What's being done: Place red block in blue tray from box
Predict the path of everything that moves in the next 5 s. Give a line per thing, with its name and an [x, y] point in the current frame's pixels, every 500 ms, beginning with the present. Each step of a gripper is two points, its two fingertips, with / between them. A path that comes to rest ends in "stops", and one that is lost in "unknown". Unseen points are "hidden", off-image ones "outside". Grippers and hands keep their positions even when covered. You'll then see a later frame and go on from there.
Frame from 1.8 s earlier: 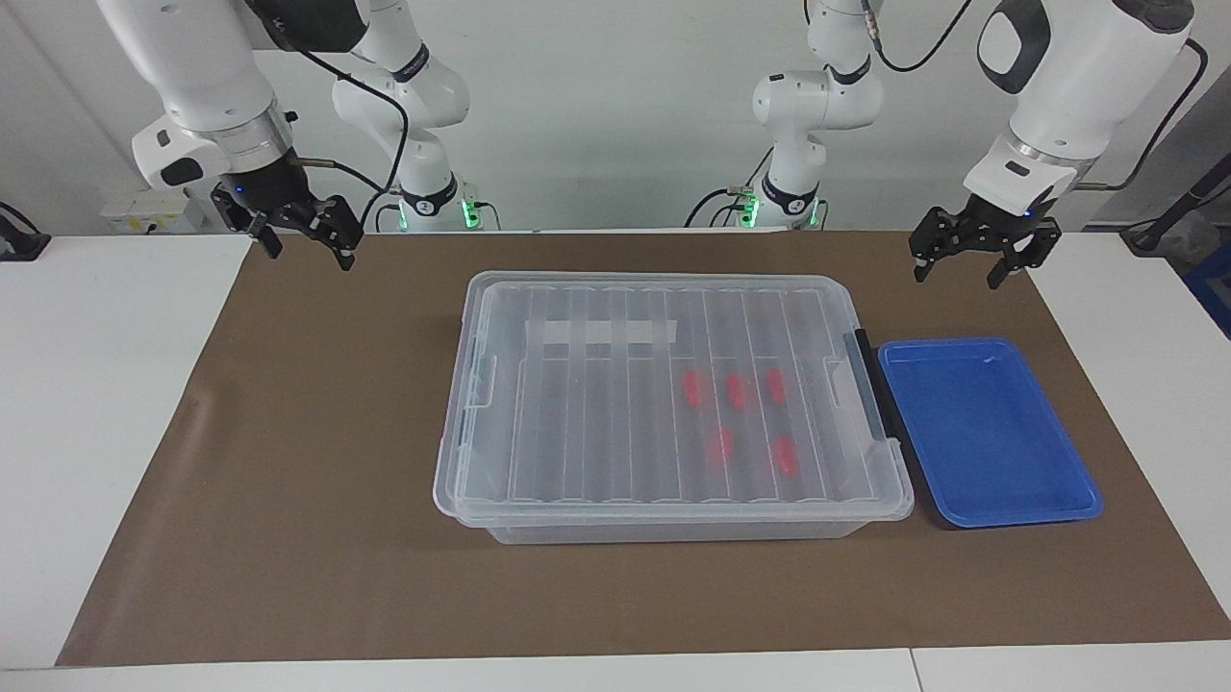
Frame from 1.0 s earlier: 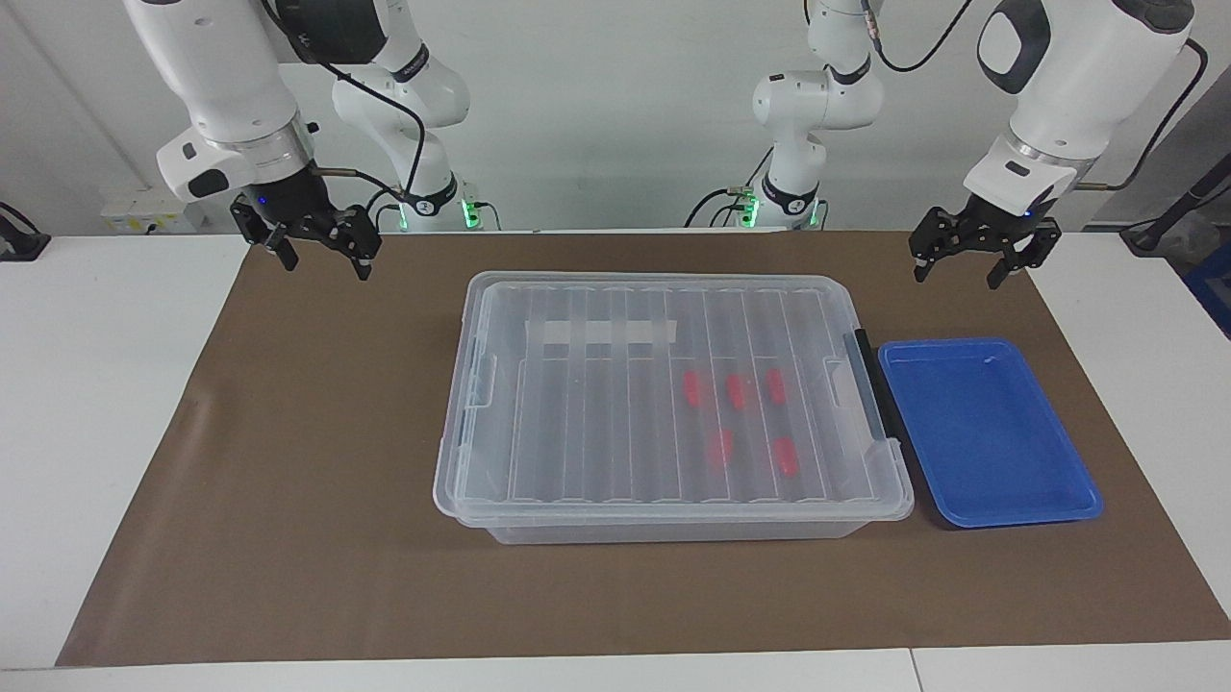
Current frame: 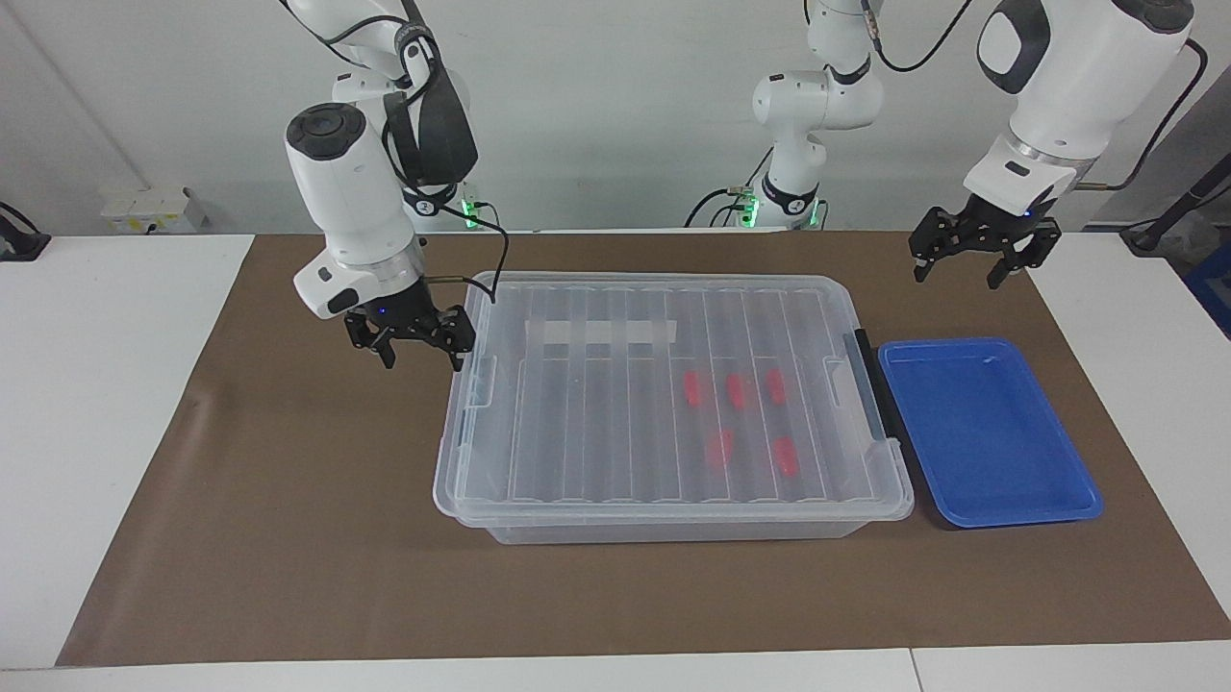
clear plastic box lid: [667, 394] [667, 394] [666, 394] [649, 394] [601, 394] [552, 392] [509, 392] [495, 392] stops
robot's left gripper: [924, 276]/[992, 282] [924, 276]/[992, 282] [924, 276]/[992, 282] [924, 276]/[992, 282] [924, 276]/[992, 282] [924, 276]/[992, 282] [924, 276]/[992, 282] [924, 276]/[992, 282] [924, 275]/[992, 281] [893, 287]/[955, 280] [844, 316]/[900, 301]
robot's right gripper: [393, 363]/[456, 366] [410, 377]/[470, 380] [408, 378]/[468, 379] [387, 383]/[448, 382] [342, 388]/[406, 383] [295, 386]/[360, 375] [255, 387]/[322, 370] [245, 387]/[312, 369] [242, 386]/[309, 368] [264, 357]/[332, 347] [292, 314]/[361, 315]

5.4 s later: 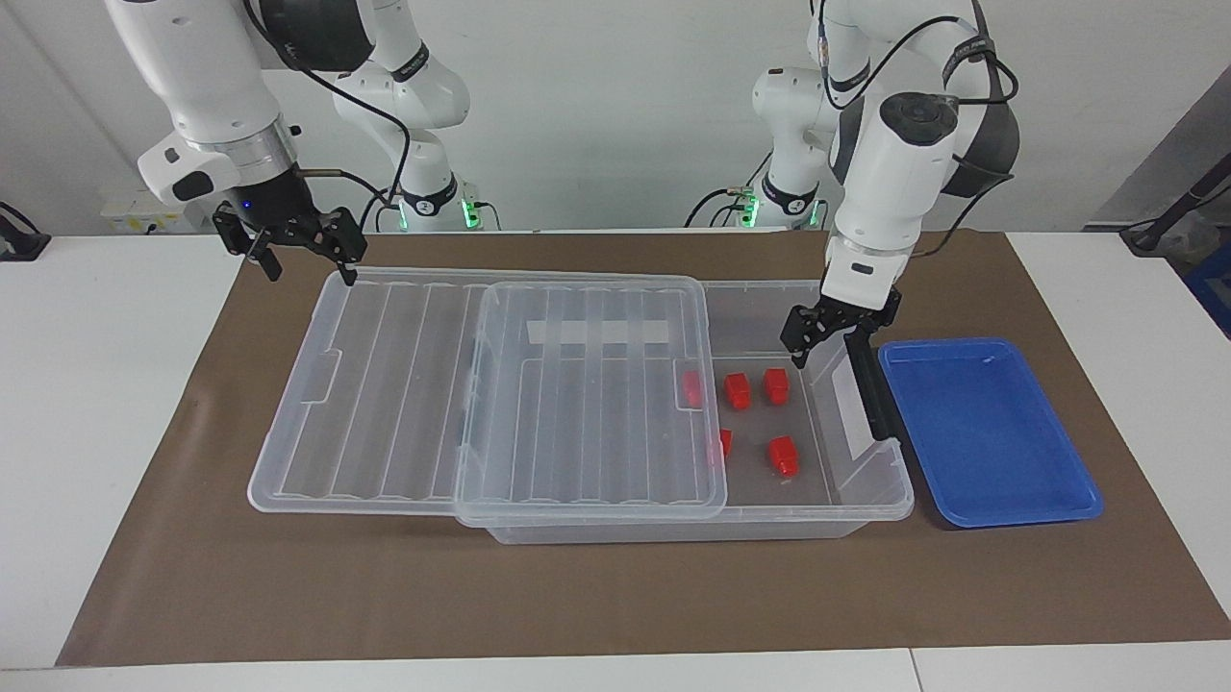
robot's left gripper: [804, 362]/[858, 346] [796, 399]/[849, 384] [766, 436]/[817, 424] [760, 447]/[811, 435] [761, 453]/[811, 441] [761, 458]/[811, 445] [763, 466]/[812, 454] [762, 469]/[811, 458] [777, 471]/[795, 467] [777, 469]/[796, 464] [783, 449]/[802, 442]
robot's right gripper: [279, 276]/[350, 281] [276, 247]/[347, 253] [277, 245]/[347, 252] [277, 245]/[347, 252] [277, 245]/[347, 252] [277, 245]/[347, 252] [277, 245]/[347, 252] [277, 245]/[347, 252] [276, 245]/[347, 252] [274, 247]/[342, 254] [284, 272]/[307, 274]

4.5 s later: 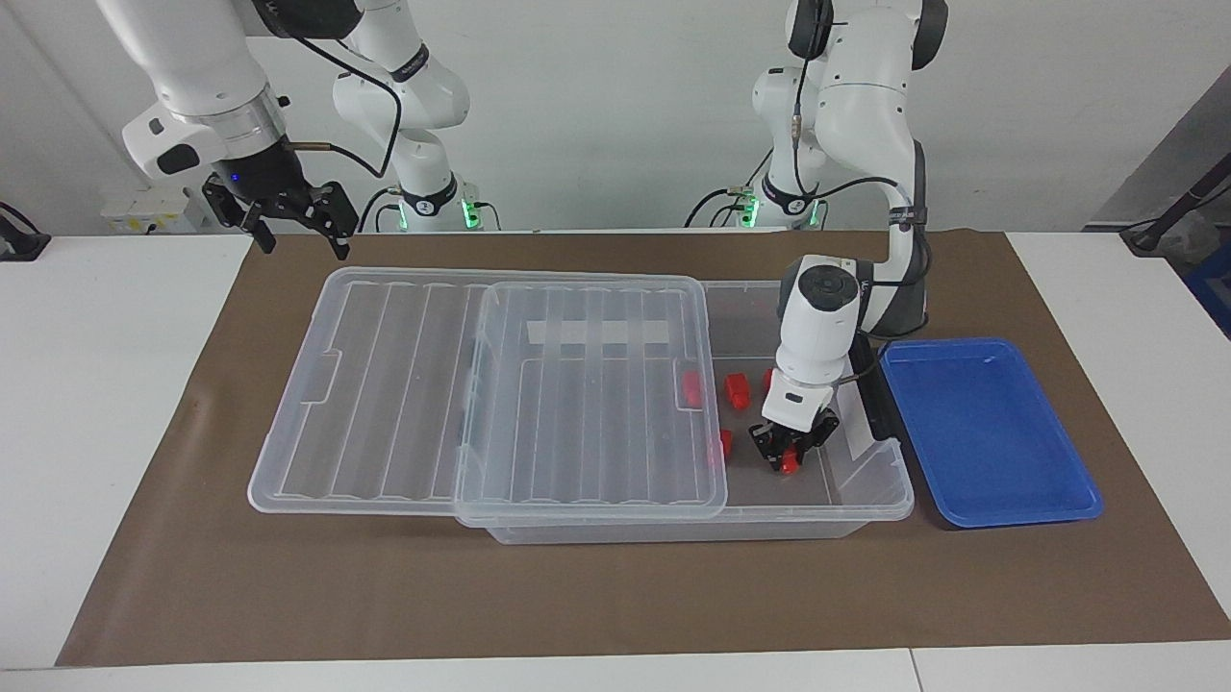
clear plastic box lid: [492, 392] [492, 392] [492, 392] [492, 392] [495, 392] [524, 392] [574, 393] [618, 394] [648, 394] [663, 394] [665, 394]
red block: [787, 456] [795, 435] [828, 370] [936, 330] [1014, 349] [1019, 378] [991, 393] [968, 406] [960, 414] [961, 420] [960, 426]
robot's left gripper: [778, 468]/[796, 463] [784, 447]/[802, 441] [813, 380]/[832, 371] [905, 336]/[927, 330] [1020, 351]/[1045, 350] [1018, 381]/[1041, 381] [974, 404]/[994, 403] [960, 415]/[979, 414] [950, 422]/[968, 421] [952, 427]/[969, 425] [952, 437]/[970, 435]
robot's right gripper: [273, 247]/[342, 254] [285, 273]/[305, 276] [263, 332]/[263, 332] [254, 392]/[255, 392] [270, 405]/[271, 405] [300, 407]/[300, 407] [361, 405]/[361, 405] [401, 398]/[402, 398] [427, 393]/[427, 393] [444, 389]/[444, 388] [445, 388]/[445, 388]

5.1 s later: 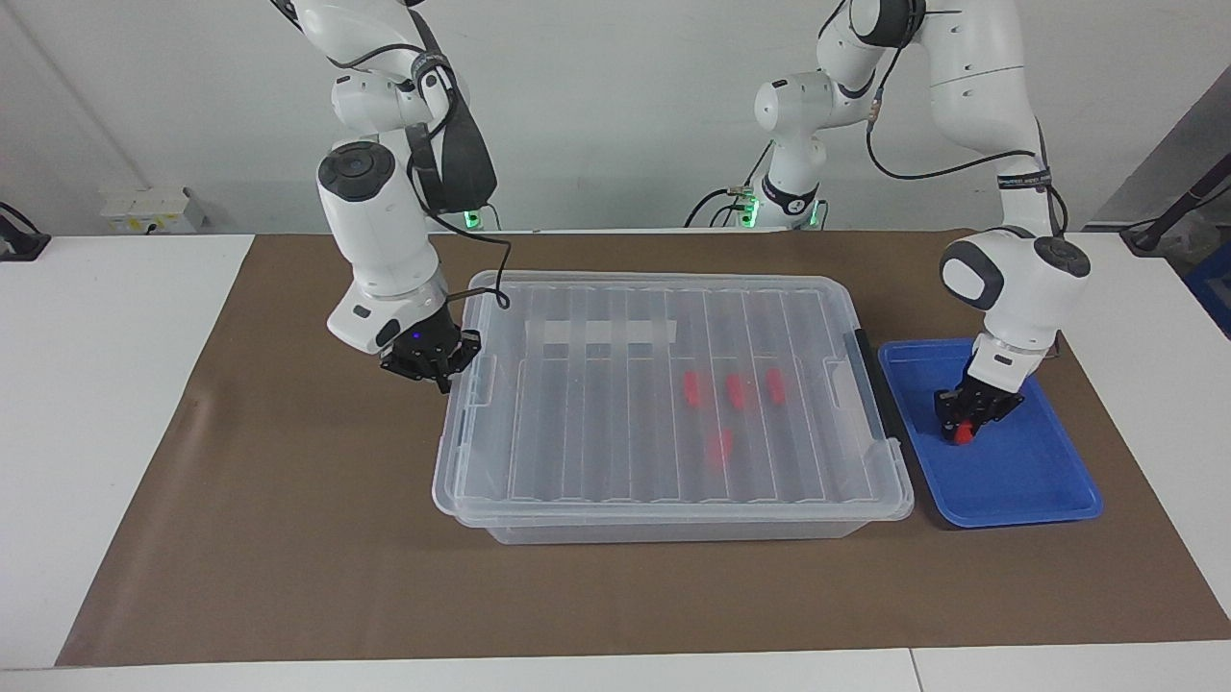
robot's left gripper: [952, 437]/[971, 436] [940, 433]/[988, 431] [941, 415]/[992, 415] [964, 356]/[1019, 358] [982, 296]/[1043, 296] [964, 293]/[1026, 295] [914, 284]/[977, 289] [897, 290]/[960, 297] [928, 257]/[999, 264] stops
robot's right gripper: [445, 388]/[446, 388] [450, 387]/[451, 387] [435, 375]/[436, 375] [350, 351]/[377, 351] [271, 298]/[341, 303] [255, 262]/[326, 268] [264, 253]/[335, 259] stops

